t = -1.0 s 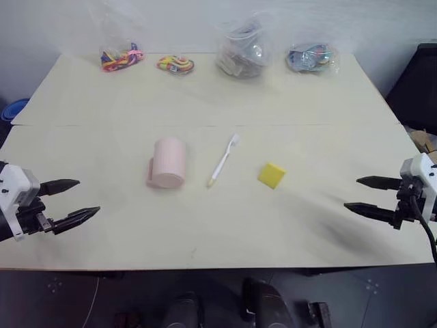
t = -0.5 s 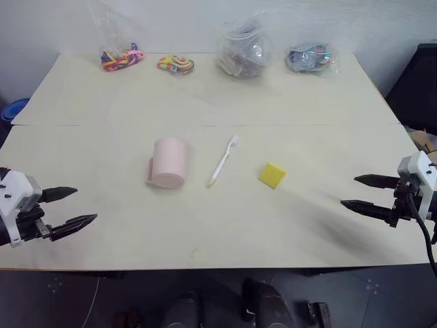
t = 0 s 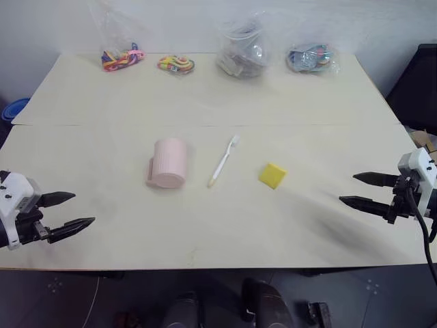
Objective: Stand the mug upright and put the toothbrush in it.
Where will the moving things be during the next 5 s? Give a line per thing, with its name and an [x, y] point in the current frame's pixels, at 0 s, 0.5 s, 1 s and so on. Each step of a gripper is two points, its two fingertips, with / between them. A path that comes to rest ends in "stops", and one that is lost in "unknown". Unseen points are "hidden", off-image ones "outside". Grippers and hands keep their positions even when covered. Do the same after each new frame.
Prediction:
pink mug: [168, 163] [168, 163] [168, 163] [169, 163] [171, 163] hidden hidden [174, 160] [181, 153] [189, 145] [179, 153]
yellow sponge: [272, 176] [272, 176] [270, 175] [299, 179] [381, 189] [395, 197] [399, 201] [403, 205] hidden hidden hidden
left gripper: [76, 195]/[96, 219] [127, 179]/[140, 210] [183, 176]/[188, 212] [196, 170]/[201, 206] [224, 163]/[228, 201] [213, 153]/[217, 185] [188, 157]/[188, 175] [163, 162]/[160, 166] [164, 150]/[165, 153] [166, 134]/[171, 137] [125, 132]/[154, 148]
right gripper: [352, 176]/[339, 197] [319, 155]/[301, 174] [277, 164]/[260, 177] [303, 171]/[296, 177] [388, 178]/[373, 180] [381, 171]/[356, 177] [318, 163]/[303, 181] [255, 154]/[250, 185] [256, 151]/[248, 179] [257, 148]/[246, 171] [247, 145]/[235, 159]

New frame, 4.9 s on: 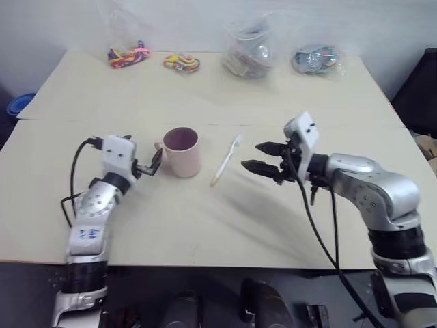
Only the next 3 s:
pink mug: [181, 152] [170, 156] [156, 160] stops
white toothbrush: [226, 160] [217, 160] [203, 161] [209, 150] [215, 140] [195, 115] [148, 101]
yellow sponge: hidden [393, 196] [378, 186] stops
left gripper: [130, 135]/[162, 148] [105, 119]/[122, 149] [129, 111]/[137, 150] [129, 114]/[138, 150] [129, 116]/[139, 151] [122, 119]/[135, 152] [108, 129]/[125, 158]
right gripper: [255, 146]/[240, 163] [217, 140]/[214, 143] [202, 143]/[198, 148] [208, 138]/[204, 143] [214, 133]/[211, 138] [196, 112]/[192, 115] [149, 97]/[145, 99]

